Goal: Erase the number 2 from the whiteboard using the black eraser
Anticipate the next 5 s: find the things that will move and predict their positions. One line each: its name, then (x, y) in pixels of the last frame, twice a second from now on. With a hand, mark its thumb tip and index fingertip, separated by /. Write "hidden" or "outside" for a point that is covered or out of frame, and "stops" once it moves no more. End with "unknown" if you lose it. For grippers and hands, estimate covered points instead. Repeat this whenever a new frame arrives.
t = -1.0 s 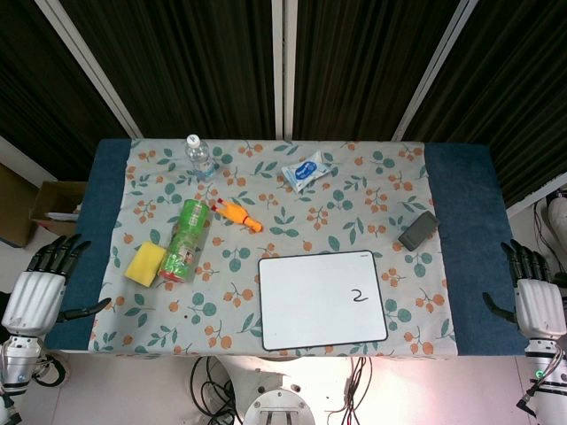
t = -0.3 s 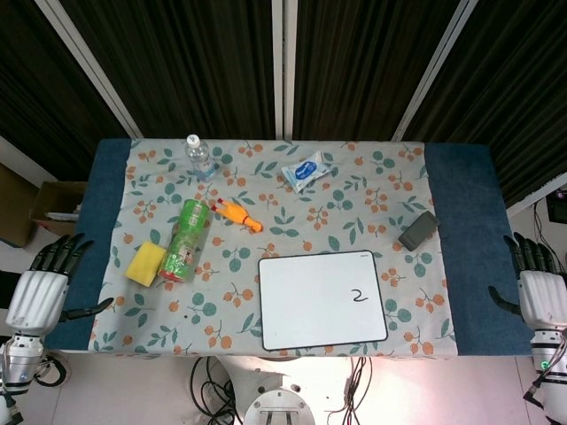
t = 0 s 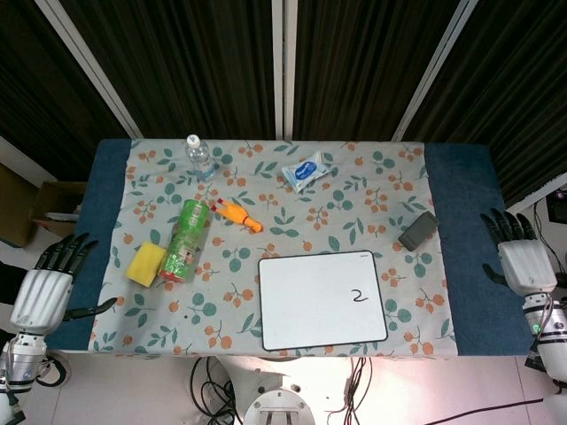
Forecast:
black eraser: (418, 230) (418, 230) (416, 230) (416, 230) (416, 231) (408, 239) (381, 260) (369, 285) (359, 290) (359, 302) (362, 311)
left robot hand: (116, 299)/(97, 241) (116, 299)/(97, 242) (115, 299)/(96, 242) (114, 299)/(96, 242) (112, 299)/(93, 243) (115, 299)/(95, 242) (113, 301)/(93, 243) (109, 301)/(89, 244) stops
right robot hand: (484, 264)/(481, 214) (442, 241)/(425, 201) (419, 242)/(402, 204) (417, 243)/(405, 218) (416, 243)/(408, 223) (408, 251)/(398, 231) (383, 271)/(369, 252) (371, 294)/(354, 278) (362, 300)/(345, 285) (361, 312)/(343, 296) (365, 321)/(347, 305)

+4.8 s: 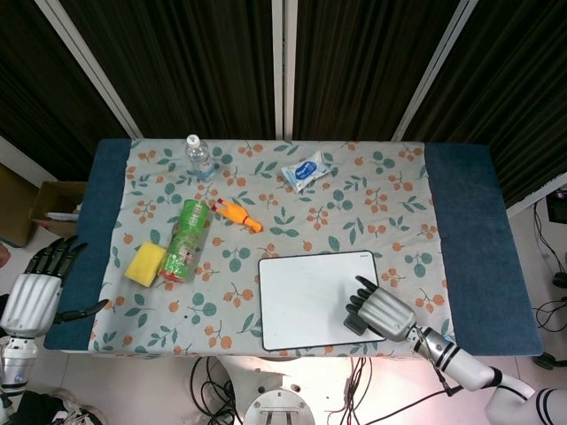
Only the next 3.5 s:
black eraser: (364, 315) (360, 305) (353, 274) (353, 297) (360, 306) (395, 272) (414, 247) (414, 245)
right robot hand: (367, 324)/(348, 309) (362, 316)/(345, 300) (356, 286)/(341, 269) (357, 309)/(340, 292) (363, 317)/(346, 300) (395, 284)/(382, 263) (411, 260)/(403, 238) (419, 262)/(411, 222)

